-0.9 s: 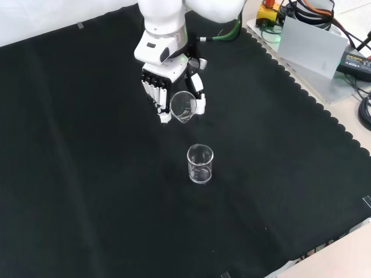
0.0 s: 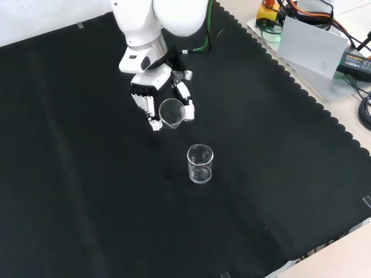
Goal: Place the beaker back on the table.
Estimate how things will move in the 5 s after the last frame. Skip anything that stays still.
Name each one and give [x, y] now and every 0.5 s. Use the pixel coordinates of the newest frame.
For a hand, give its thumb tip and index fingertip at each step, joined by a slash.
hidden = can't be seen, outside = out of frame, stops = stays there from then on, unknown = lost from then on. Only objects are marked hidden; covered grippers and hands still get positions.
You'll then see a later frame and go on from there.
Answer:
clear glass beaker: [172, 114] [168, 119] [164, 121] [163, 127] [162, 132] [162, 136] [163, 138] [161, 140] stops
white five-fingered robot hand: [188, 119]/[158, 128] [185, 123]/[155, 133] [181, 124]/[152, 134] [180, 129]/[151, 139] [179, 134]/[150, 144] [178, 138]/[149, 147] [179, 139]/[150, 149] [176, 140]/[149, 149] [175, 138]/[145, 147] [178, 125]/[145, 133] [183, 110]/[145, 117]

